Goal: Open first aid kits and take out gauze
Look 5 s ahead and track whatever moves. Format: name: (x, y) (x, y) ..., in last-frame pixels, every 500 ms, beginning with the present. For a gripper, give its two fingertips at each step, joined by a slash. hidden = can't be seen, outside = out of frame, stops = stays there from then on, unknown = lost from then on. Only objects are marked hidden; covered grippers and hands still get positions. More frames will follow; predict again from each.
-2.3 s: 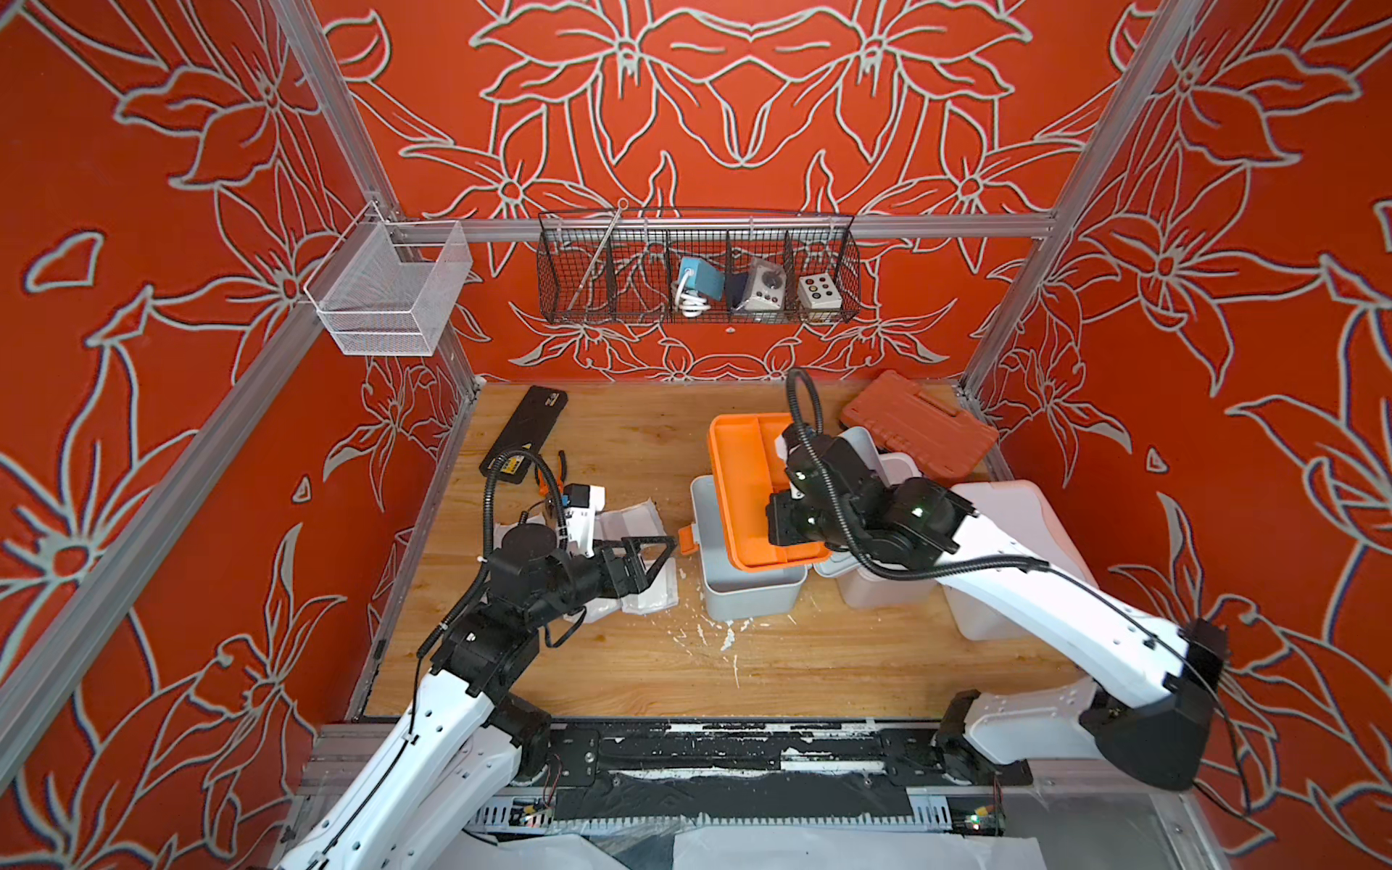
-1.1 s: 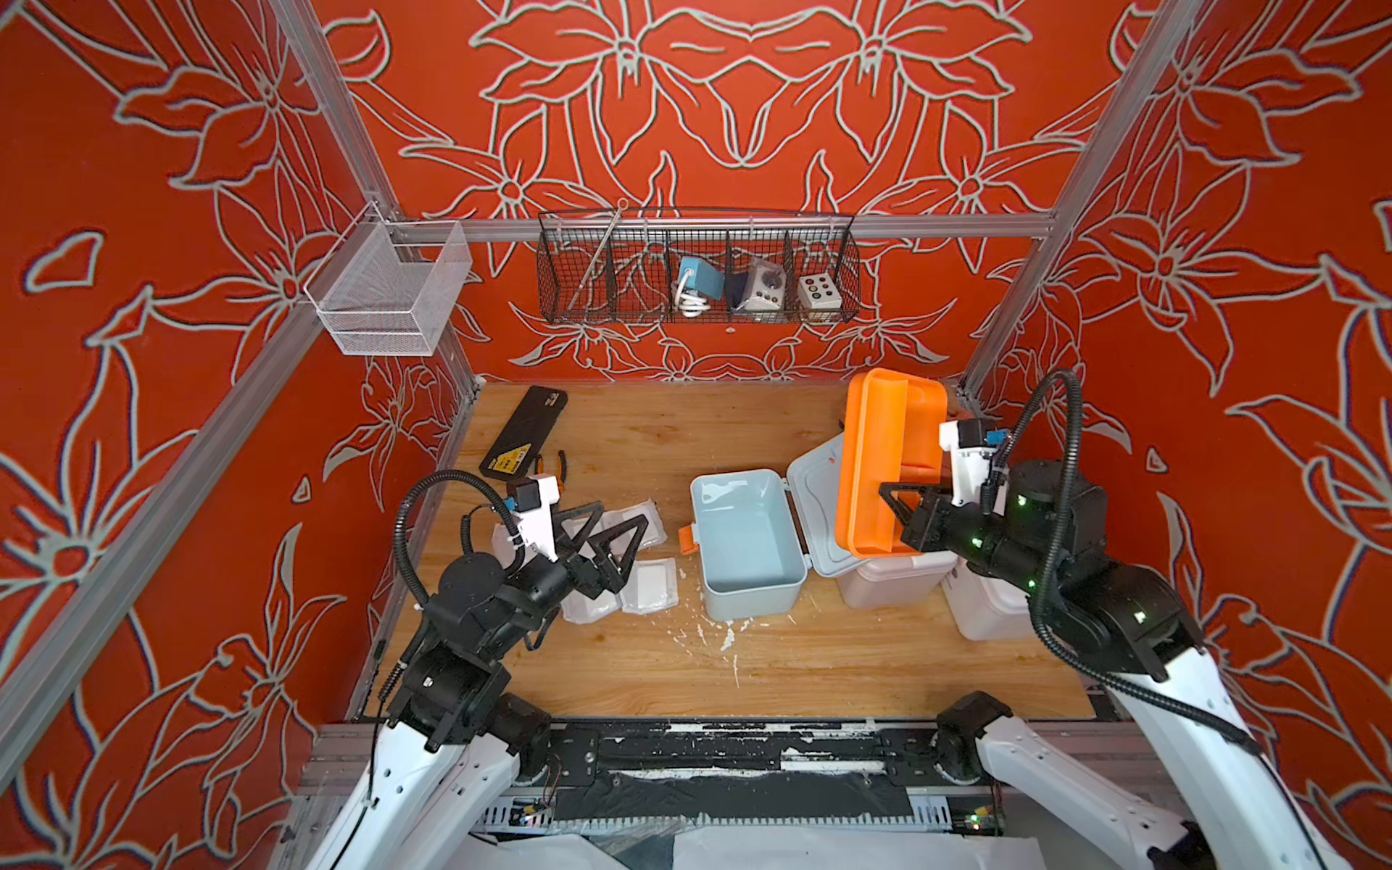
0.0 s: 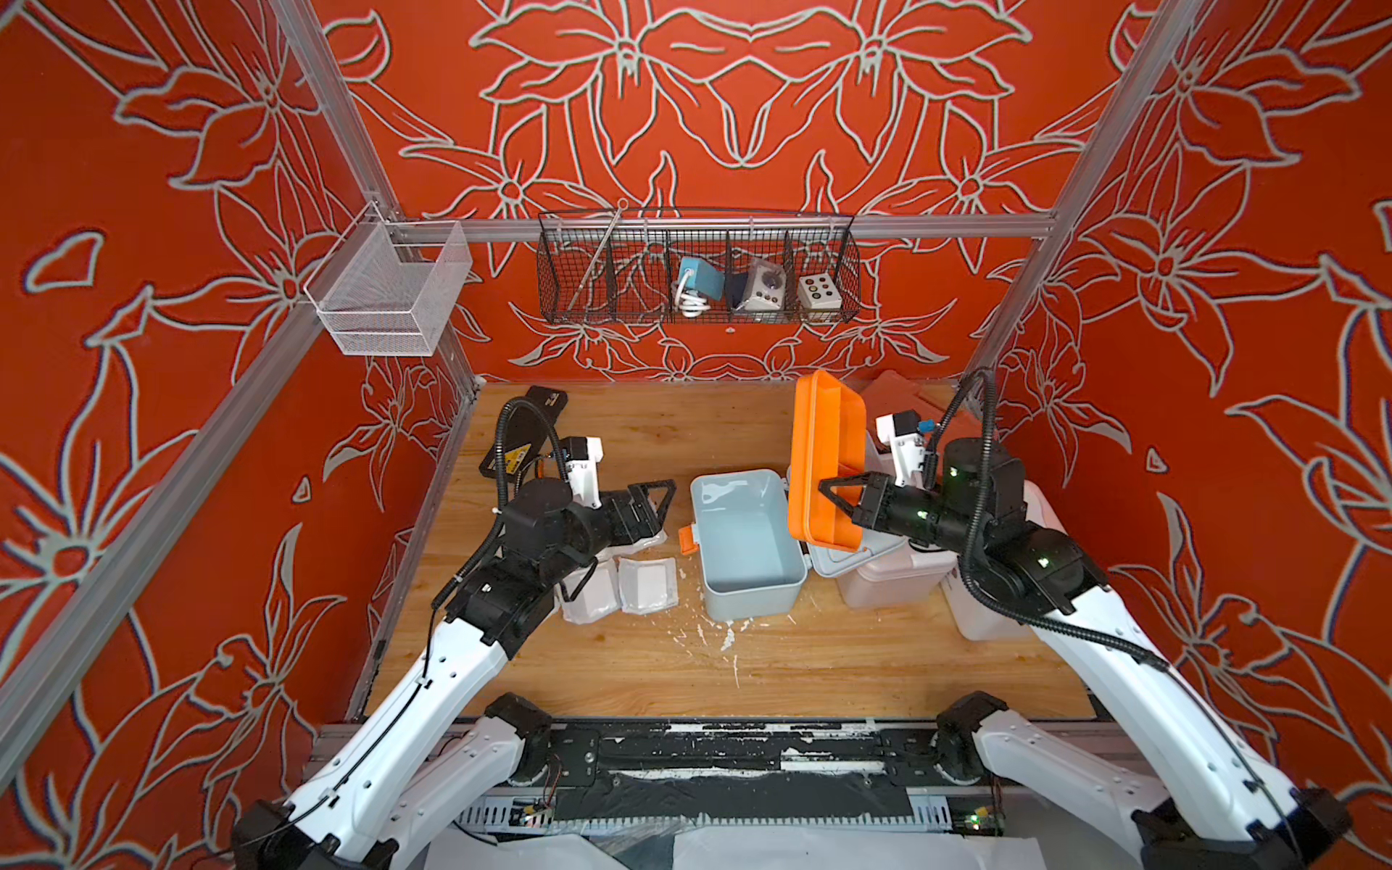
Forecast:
orange inner tray: (829, 461) (797, 475) (775, 494) (754, 511) (743, 523) stops
robot's left gripper: (631, 493)/(673, 485) (637, 527)/(678, 520) (637, 539)/(676, 536) stops
robot's right gripper: (821, 484)/(822, 485) (791, 497)/(792, 497) (758, 520)/(760, 520) (757, 525)/(759, 525) (742, 537)/(744, 537) stops

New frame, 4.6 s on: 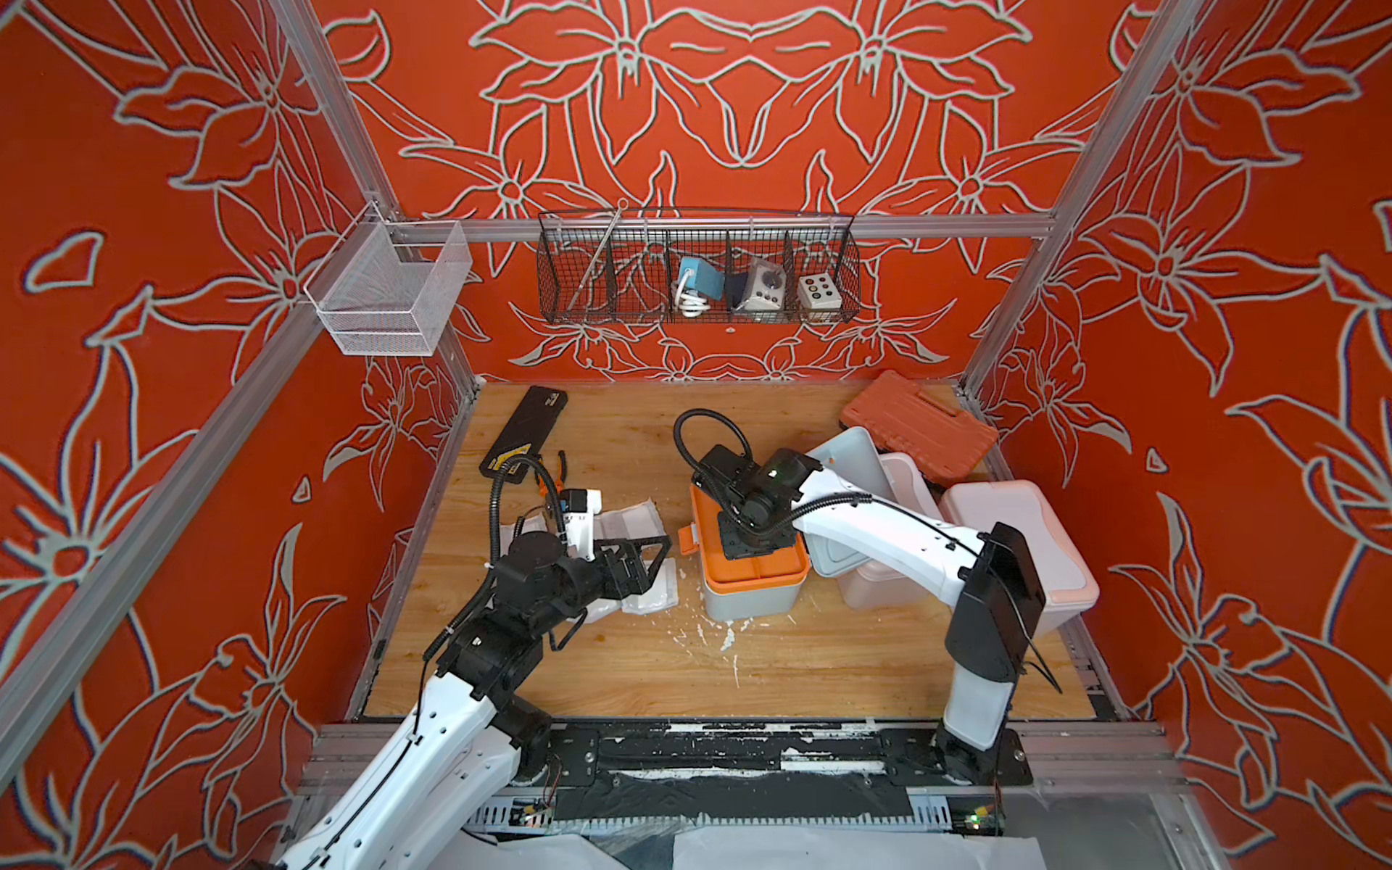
robot's left gripper: (630, 542)/(669, 541) (631, 546)/(670, 544) (631, 545)/(670, 544) (628, 552)/(667, 540) (656, 543)/(689, 523) (679, 542)/(718, 537) (685, 565)/(721, 563) (692, 575)/(727, 574) (704, 572)/(736, 574) (661, 563)/(699, 564) (644, 557)/(687, 555)
robot's right gripper: (748, 545)/(749, 545) (746, 541)/(748, 541) (745, 545)/(746, 545) (730, 543)/(771, 536) (782, 489)/(841, 485) (862, 474)/(912, 491) (836, 473)/(872, 495) (831, 466)/(860, 489) (779, 496)/(808, 509) (736, 521)/(767, 528) (752, 502)/(792, 507)

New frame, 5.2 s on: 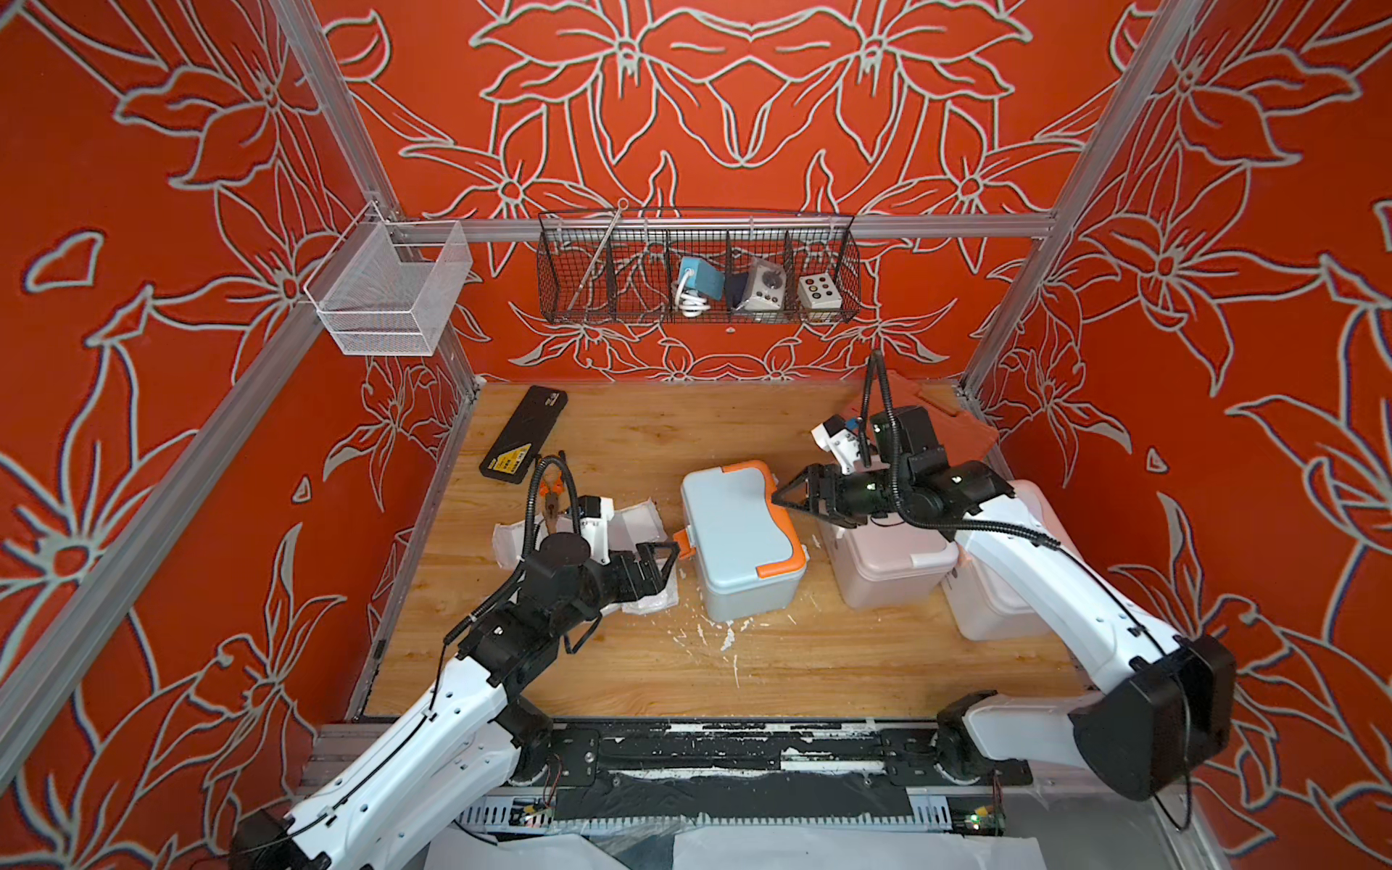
robot's left gripper: (635, 554)/(677, 547) (641, 556)/(670, 539) (656, 549)/(680, 531) (677, 521)/(698, 504) (712, 517)/(731, 503) (695, 535)/(713, 517) (713, 539)/(718, 515) (715, 535)/(716, 508) (705, 532)/(704, 505) (692, 527)/(702, 503) (688, 498)/(715, 490)
robot's right gripper: (771, 498)/(795, 509) (729, 521)/(751, 517) (720, 537)/(740, 528) (733, 533)/(754, 524) (744, 540)/(767, 530) (743, 539)/(767, 530) (741, 540)/(765, 531) (739, 542)/(762, 533) (738, 542)/(761, 533) (744, 544)/(772, 534) (793, 527)/(825, 523)

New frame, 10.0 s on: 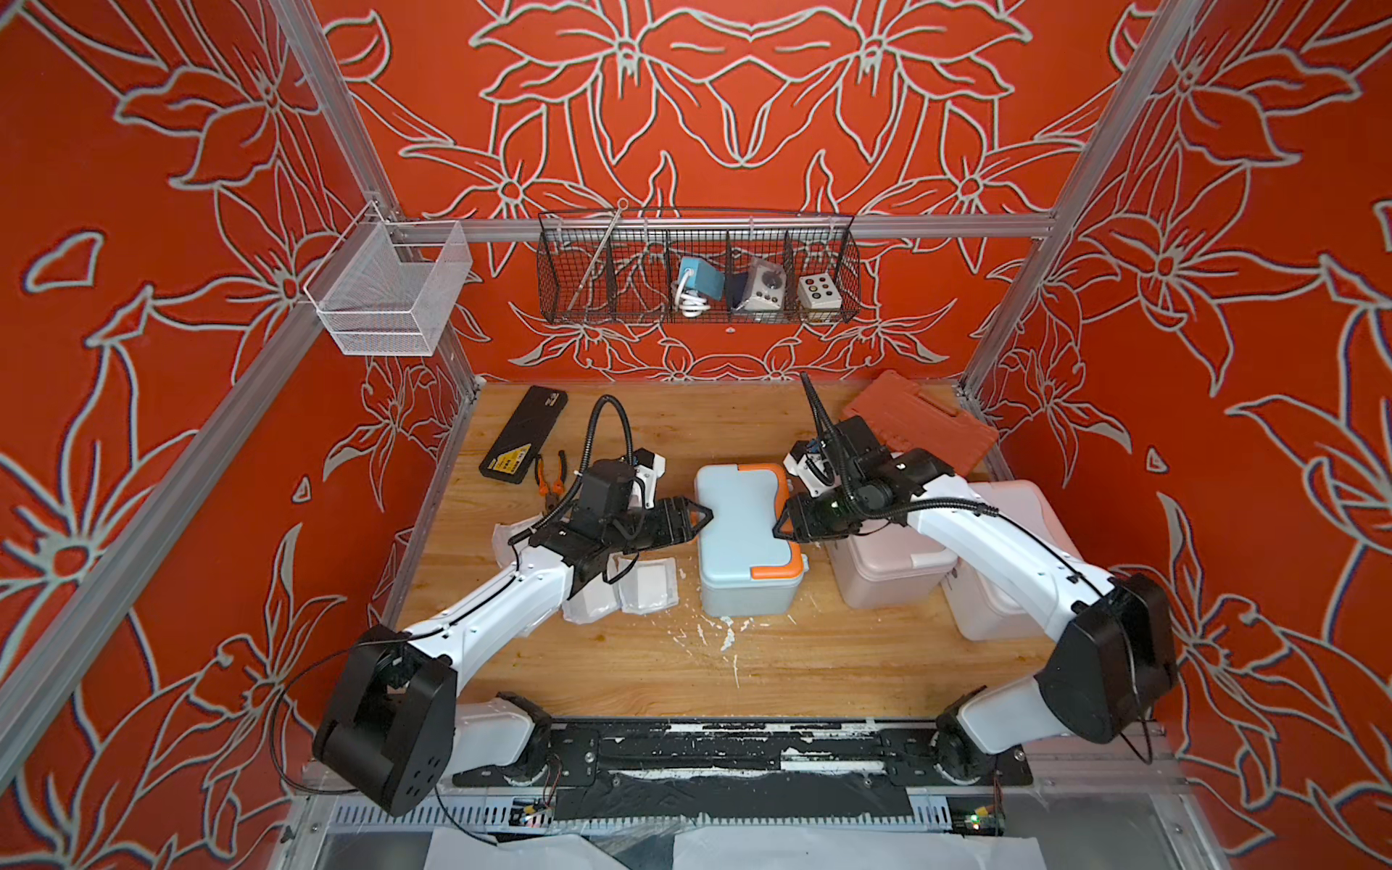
pink first aid box: (887, 533) (887, 533) (887, 533) (887, 533) (885, 531) (881, 529) (875, 510) (865, 472) (867, 466) stops
robot's left gripper: (684, 522)/(711, 515) (693, 525)/(720, 516) (694, 528)/(720, 519) (686, 524)/(712, 513) (665, 513)/(700, 503) (631, 550)/(673, 545) (603, 522)/(650, 511) (531, 514)/(577, 491) (529, 533)/(582, 523) (538, 516)/(590, 511) (545, 521)/(596, 521)
robot's right gripper: (774, 534)/(795, 532) (773, 534)/(794, 533) (772, 534)/(793, 533) (761, 537)/(783, 536) (791, 539)/(831, 533) (862, 605)/(910, 602) (851, 555)/(909, 555) (856, 502)/(912, 498) (886, 517)/(944, 517) (893, 513)/(949, 516) (884, 515)/(937, 513)

